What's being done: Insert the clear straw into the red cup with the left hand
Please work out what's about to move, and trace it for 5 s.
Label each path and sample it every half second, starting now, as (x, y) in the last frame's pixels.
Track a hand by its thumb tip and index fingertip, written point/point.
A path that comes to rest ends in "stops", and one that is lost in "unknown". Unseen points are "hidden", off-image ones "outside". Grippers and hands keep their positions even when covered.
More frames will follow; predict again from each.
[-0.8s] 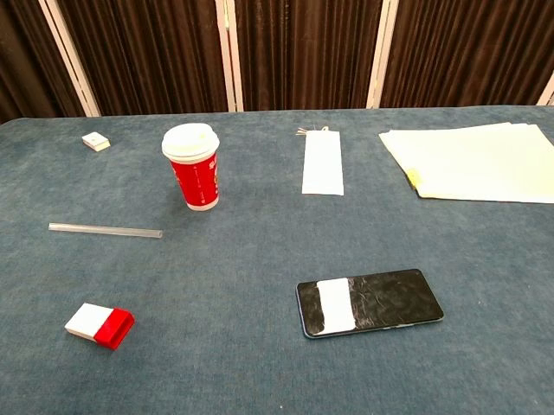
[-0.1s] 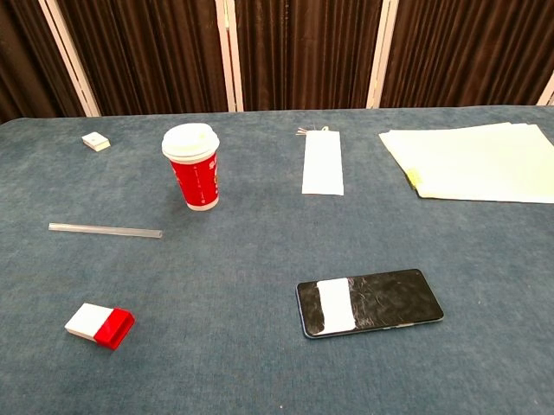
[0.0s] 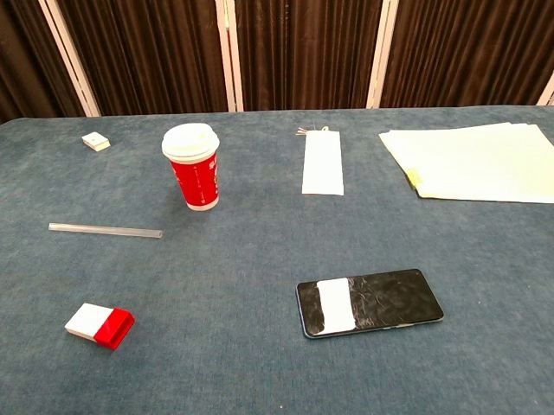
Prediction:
clear straw: (106, 230) (106, 230) (106, 230) (106, 230) (106, 230) (106, 230) (105, 232) (107, 224) (123, 170) (152, 45) (178, 36)
left robot hand: outside outside outside (3, 190)/(10, 176) (65, 214)/(72, 202) (99, 230)/(104, 219) (106, 237)/(111, 227) (110, 229)/(115, 220) (124, 175)/(127, 166) (156, 45)/(158, 36) (182, 36)/(183, 27)

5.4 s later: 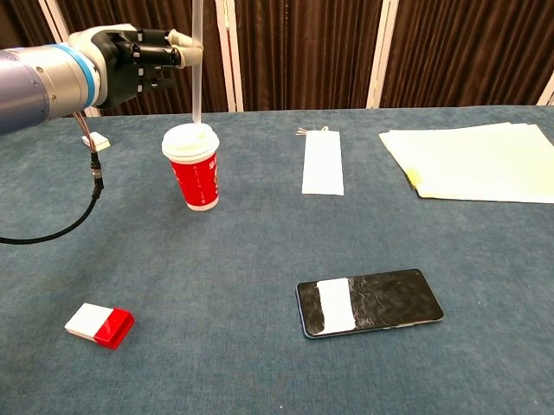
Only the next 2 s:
clear straw: (197, 54) (201, 64) (201, 72) (202, 106) (204, 147)
left robot hand: (201, 56)/(201, 47) (204, 67)/(205, 58) (204, 77)/(205, 67) (202, 86)/(203, 75) (199, 93)/(202, 80)

